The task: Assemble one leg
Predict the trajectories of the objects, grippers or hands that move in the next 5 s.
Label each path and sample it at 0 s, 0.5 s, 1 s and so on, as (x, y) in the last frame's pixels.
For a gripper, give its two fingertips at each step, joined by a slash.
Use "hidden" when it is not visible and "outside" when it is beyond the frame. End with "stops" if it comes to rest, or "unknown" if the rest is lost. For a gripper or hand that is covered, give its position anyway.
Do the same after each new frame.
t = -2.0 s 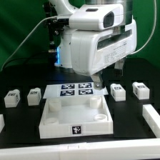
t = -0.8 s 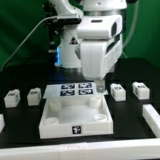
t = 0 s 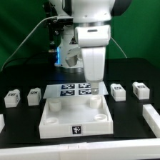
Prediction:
white square tabletop: (76, 116) (76, 116) (76, 116) (76, 116) (74, 116) (71, 116) (85, 124) (100, 126) (115, 126) (118, 126) (118, 126)
robot gripper: (95, 94)/(94, 80) (86, 102)/(85, 88) (78, 110)/(78, 95) (78, 106)/(78, 99) (78, 106)/(78, 100) (78, 106)/(78, 102) (87, 112)/(86, 109) (100, 115)/(99, 111) (112, 116)/(111, 112) (114, 118)/(112, 110) (115, 121)/(111, 107)

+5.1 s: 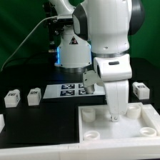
robot gripper: (115, 122)/(111, 106) (115, 122)/(111, 106) (115, 118)/(112, 103) (121, 109)/(120, 95) (135, 100)/(137, 87) (142, 92)/(152, 81) (129, 89)/(154, 82) (130, 88)/(156, 84) (133, 89)/(157, 87) (132, 91)/(156, 89) (130, 92)/(154, 91)

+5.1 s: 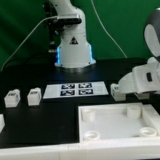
white table leg with markers: (141, 90) (142, 90) (142, 90) (142, 88) (140, 76) (135, 67) (129, 56) (122, 42) (129, 50) (132, 47) (134, 45)
robot gripper: (130, 93)/(154, 91) (132, 93)/(152, 91) (134, 93)/(150, 92) (136, 90)/(148, 89) (134, 76)/(148, 75) (128, 61)/(143, 58) (121, 44)/(138, 41) (111, 24)/(132, 22) (118, 33)/(138, 29) (120, 30)/(141, 26) (122, 26)/(143, 22)

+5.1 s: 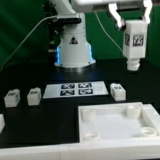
white table leg with markers: (135, 44) (135, 42) (136, 46) (140, 67) (143, 83) (146, 97) (149, 106) (150, 112) (149, 114) (149, 116) (149, 116)
robot gripper: (122, 26)/(144, 22) (123, 24)/(144, 20) (124, 27)/(144, 23) (128, 50)/(147, 45) (131, 66)/(151, 61) (134, 81)/(154, 76) (136, 90)/(156, 85) (138, 96)/(157, 91) (137, 99)/(157, 93) (135, 100)/(156, 95) (128, 102)/(159, 93)

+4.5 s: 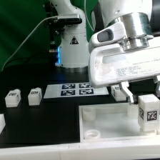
white table leg with markers: (149, 116) (149, 116) (149, 116) (149, 116) (149, 116) (149, 116) (149, 116) (149, 116) (148, 116) (146, 117) (145, 116)
robot gripper: (135, 100)/(156, 95) (128, 102)/(159, 93) (128, 102)/(159, 93) (125, 96)/(159, 88) (125, 96)/(159, 87) (124, 95)/(159, 86) (128, 103)/(159, 94) (133, 106)/(159, 98) (137, 105)/(157, 101) (135, 104)/(155, 104) (136, 101)/(153, 106)

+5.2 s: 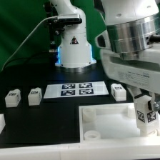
white table leg with markers: (146, 116) (152, 116) (150, 116) (149, 117) (149, 117) (150, 117) (149, 117) (149, 118) (149, 118) (149, 118) (152, 117)
robot gripper: (138, 100)/(152, 107) (150, 99)/(155, 110) (141, 101)/(158, 110) (132, 102)/(159, 109) (134, 106)/(159, 106) (140, 106)/(159, 107) (144, 102)/(159, 110) (146, 101)/(159, 112) (141, 102)/(159, 114) (133, 107)/(159, 107) (140, 109)/(159, 107)

